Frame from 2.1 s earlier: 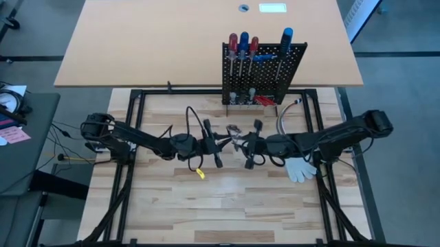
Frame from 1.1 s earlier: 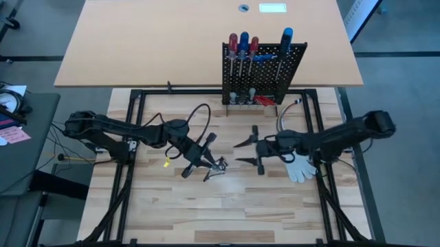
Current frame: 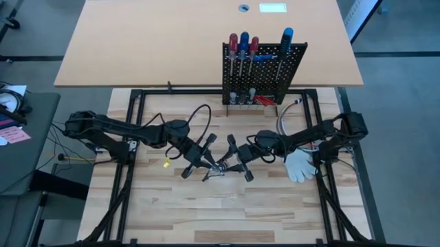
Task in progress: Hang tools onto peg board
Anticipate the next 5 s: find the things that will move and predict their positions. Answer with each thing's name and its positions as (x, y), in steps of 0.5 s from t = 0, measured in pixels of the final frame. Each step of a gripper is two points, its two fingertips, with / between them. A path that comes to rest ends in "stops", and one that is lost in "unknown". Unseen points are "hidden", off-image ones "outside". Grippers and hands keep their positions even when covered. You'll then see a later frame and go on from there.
clear safety glasses: (216, 170) (209, 174) (214, 159) (265, 103) (283, 79) (283, 75) (281, 73) (278, 71) (277, 72) (269, 71) (269, 71)
robot's left gripper: (219, 171)/(219, 171) (220, 169)/(220, 169) (215, 147)/(215, 149) (213, 137)/(213, 139) stops
robot's right gripper: (220, 171)/(217, 163) (219, 169)/(218, 166) (228, 155)/(228, 152) (270, 110)/(271, 108) (276, 92)/(277, 91) (274, 89)/(274, 88) (271, 90)/(271, 89) (269, 87)/(270, 87) (267, 89)/(268, 88) (263, 93)/(264, 93) (258, 104)/(259, 103)

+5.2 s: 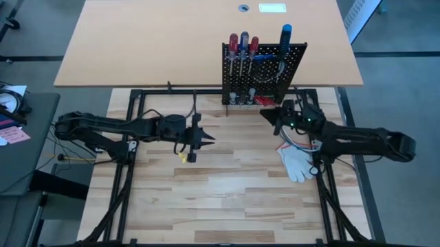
robot's left gripper: (215, 140)/(215, 143) (194, 124)/(194, 124) (167, 129)/(167, 129) (174, 137)/(174, 137) (174, 138)/(174, 138) (175, 140)/(175, 140) stops
robot's right gripper: (259, 112)/(260, 111) (277, 123)/(277, 123) (272, 141)/(272, 140) (273, 152)/(273, 152) (281, 150)/(281, 150) (284, 145)/(284, 145) (276, 136)/(276, 136) (273, 141)/(273, 140) (273, 146)/(273, 145) (279, 162)/(279, 161) (280, 165)/(280, 164)

